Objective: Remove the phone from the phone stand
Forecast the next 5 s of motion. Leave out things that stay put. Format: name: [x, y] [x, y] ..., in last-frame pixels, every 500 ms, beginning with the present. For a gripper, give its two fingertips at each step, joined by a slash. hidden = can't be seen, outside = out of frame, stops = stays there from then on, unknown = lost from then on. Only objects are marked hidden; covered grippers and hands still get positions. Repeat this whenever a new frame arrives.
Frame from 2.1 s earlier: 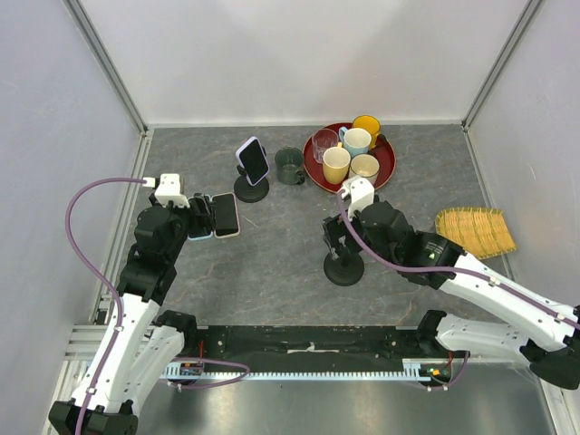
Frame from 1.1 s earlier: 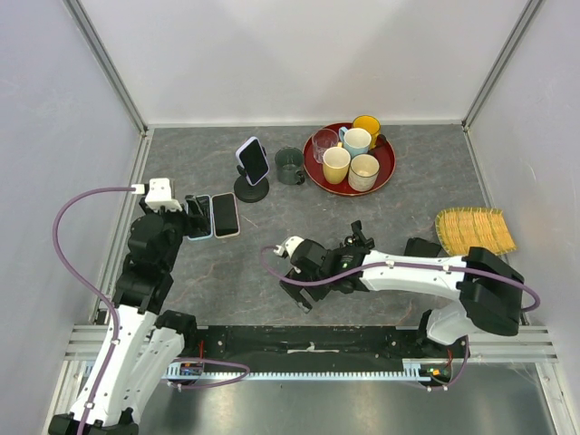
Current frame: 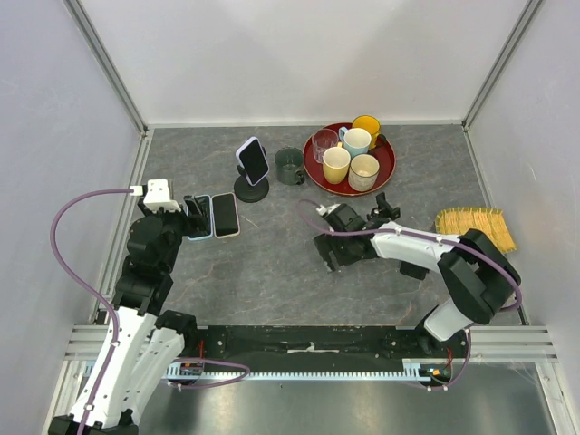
black round-base phone stand: [372, 230] [386, 215] stops
black round-base phone stand: [251, 179] [251, 179] [251, 179] [251, 179] [251, 179] [267, 199] [294, 233] [303, 242] stops
phone in lavender case: [253, 160] [253, 160] [253, 160] [253, 160] [254, 161] [274, 182] [305, 217] [315, 228] stops
robot's left gripper: [176, 201]/[203, 200] [184, 202]/[210, 201] [215, 190]/[238, 194] [232, 157]/[251, 160] [250, 157]/[253, 158] [265, 174]/[267, 175] [298, 214]/[301, 216] [307, 224]/[313, 228] [296, 214]/[320, 226] [243, 208]/[266, 210] [225, 224]/[248, 226]
robot's right gripper: [329, 267]/[355, 255] [345, 245]/[373, 239] [327, 243]/[349, 233] [323, 243]/[342, 231] [322, 244]/[341, 231] [323, 244]/[342, 231] [330, 246]/[350, 233] [336, 247]/[357, 234] [337, 248]/[358, 236] [323, 255]/[346, 241] [299, 231]/[331, 219]

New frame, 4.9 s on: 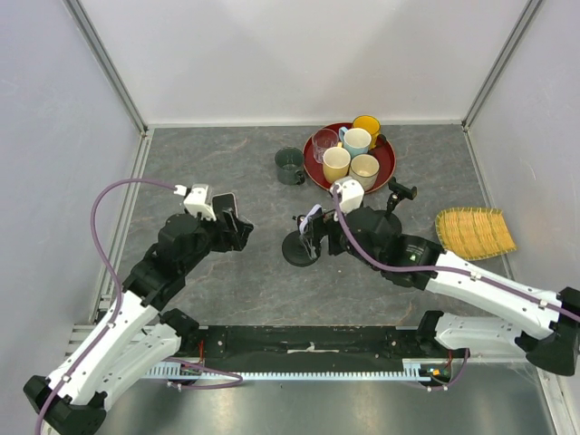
black round-base phone stand: [302, 240] [302, 240] [302, 240] [303, 244] [305, 251] [307, 253] stops
robot's left gripper: [227, 223]/[251, 225] [221, 228]/[246, 231] [221, 229]/[245, 232] [231, 233]/[253, 238] [274, 245]/[291, 257] [299, 241]/[312, 256] [314, 244]/[317, 249] [316, 247]/[320, 252] [317, 247]/[321, 252] [314, 246]/[319, 250] [310, 245]/[315, 249]
robot's right gripper: [303, 235]/[333, 223] [296, 229]/[330, 221] [301, 223]/[326, 218] [313, 224]/[318, 223] [320, 229]/[324, 227] [321, 232]/[325, 230] [321, 233]/[329, 229] [322, 226]/[336, 220] [323, 226]/[330, 223] stops

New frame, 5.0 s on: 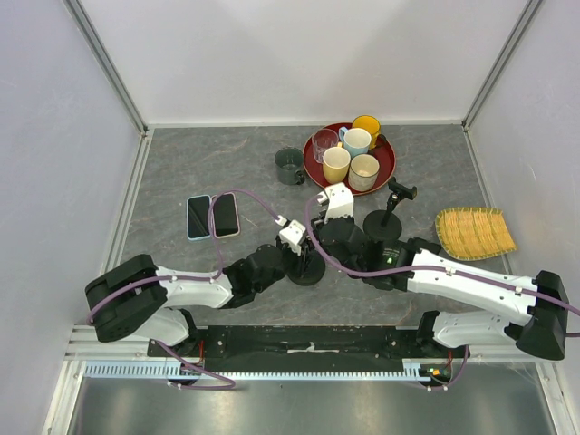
black round-base phone stand: [309, 255] [303, 257] [300, 258] [302, 258] [313, 259] [325, 259] [325, 259] [325, 258] [323, 257] stops
phone in lavender case: hidden [322, 240] [320, 241] [326, 239] [331, 238] hidden hidden hidden hidden [336, 227] [344, 221]
robot's left gripper: [310, 245]/[315, 249] [304, 244]/[310, 247] [302, 245]/[309, 248] [307, 244]/[313, 248] [306, 243]/[315, 253] [312, 239]/[325, 256] [324, 233]/[334, 250] [332, 241]/[336, 248] [324, 238]/[331, 244] [321, 238]/[328, 243] [318, 236]/[325, 241]
robot's right gripper: [323, 227]/[326, 226] [325, 226]/[329, 225] [328, 225]/[332, 225] [333, 223]/[337, 223] [336, 225]/[339, 224] [337, 229]/[340, 227] [337, 229]/[340, 227] [337, 228]/[340, 227] [335, 227]/[338, 225] [337, 226]/[340, 225] [342, 223]/[345, 223]

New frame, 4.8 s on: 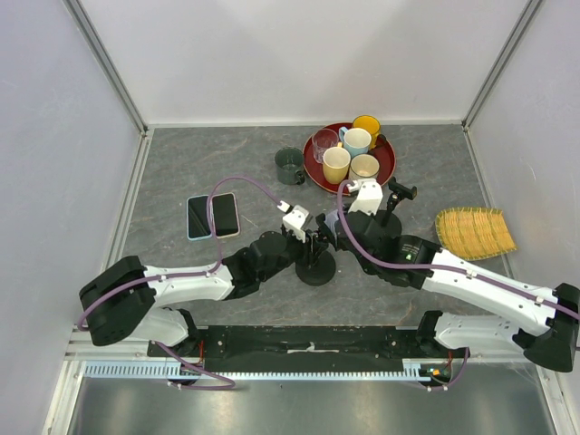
phone in lavender case: [337, 224] [360, 214] [382, 208] [377, 212] [362, 212] [336, 210] [320, 211] [315, 212] [282, 195] [254, 195] [258, 214]
robot's left gripper: [317, 236]/[325, 241] [322, 232]/[329, 237] [324, 232]/[334, 239] [312, 229]/[331, 244] [301, 215]/[320, 240] [314, 216]/[331, 243] [314, 206]/[330, 222] [315, 208]/[315, 208] [289, 205]/[290, 205] [259, 207]/[260, 207] [259, 219]/[260, 219]
robot's right gripper: [340, 223]/[343, 223] [368, 211]/[372, 211] [383, 210]/[387, 210] [378, 213]/[382, 213] [369, 212]/[373, 212] [336, 211]/[339, 211] [326, 211]/[329, 210] [323, 208]/[329, 208] [345, 197]/[369, 197] [380, 191]/[410, 194] [378, 207]/[414, 206]

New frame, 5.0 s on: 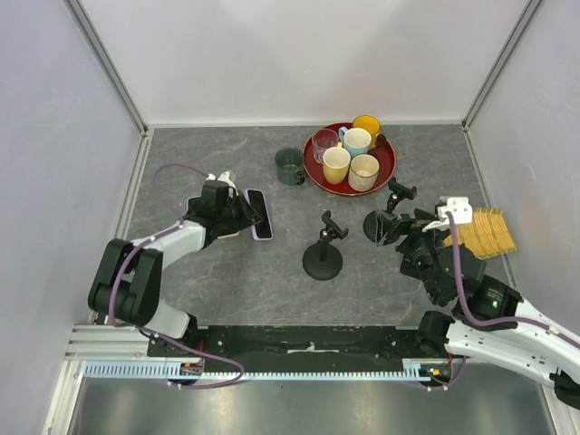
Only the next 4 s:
robot's left gripper: [260, 218]/[260, 218] [257, 207]/[259, 206] [244, 215]/[257, 210] [243, 209]/[257, 205] [232, 198]/[252, 193] [152, 176]/[185, 172] [132, 214]/[167, 208] stops
robot's right gripper: [378, 210]/[414, 208] [380, 213]/[417, 211] [380, 213]/[416, 211] [379, 213]/[416, 211] [379, 213]/[417, 211] [410, 202]/[450, 205] [444, 206]/[483, 216] [438, 207]/[477, 218] [430, 206]/[471, 215]

